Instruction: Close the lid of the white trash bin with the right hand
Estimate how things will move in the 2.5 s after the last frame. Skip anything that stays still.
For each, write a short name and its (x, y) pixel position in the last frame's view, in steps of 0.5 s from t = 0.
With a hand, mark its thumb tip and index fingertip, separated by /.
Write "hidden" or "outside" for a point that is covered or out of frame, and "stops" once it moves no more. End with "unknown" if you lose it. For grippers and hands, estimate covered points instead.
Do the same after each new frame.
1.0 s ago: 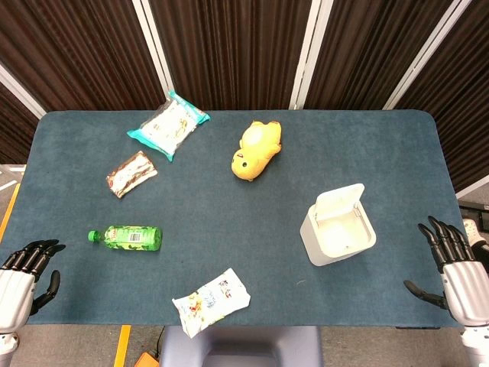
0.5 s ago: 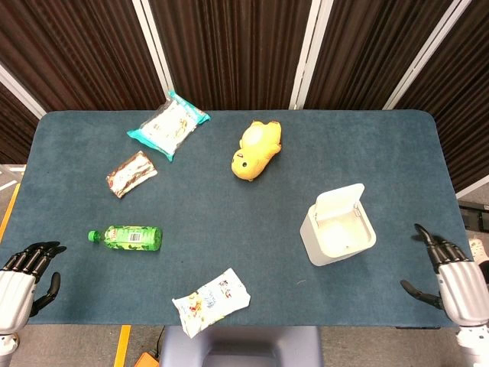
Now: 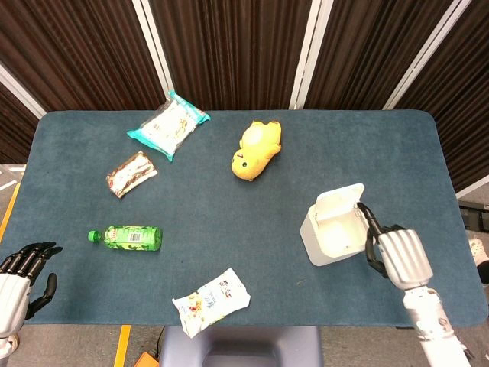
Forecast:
right hand: (371, 263)/(358, 203) (351, 242)/(341, 186) (345, 249)/(334, 194) (354, 274)/(339, 221) (375, 288)/(360, 235) (382, 288)/(368, 235)

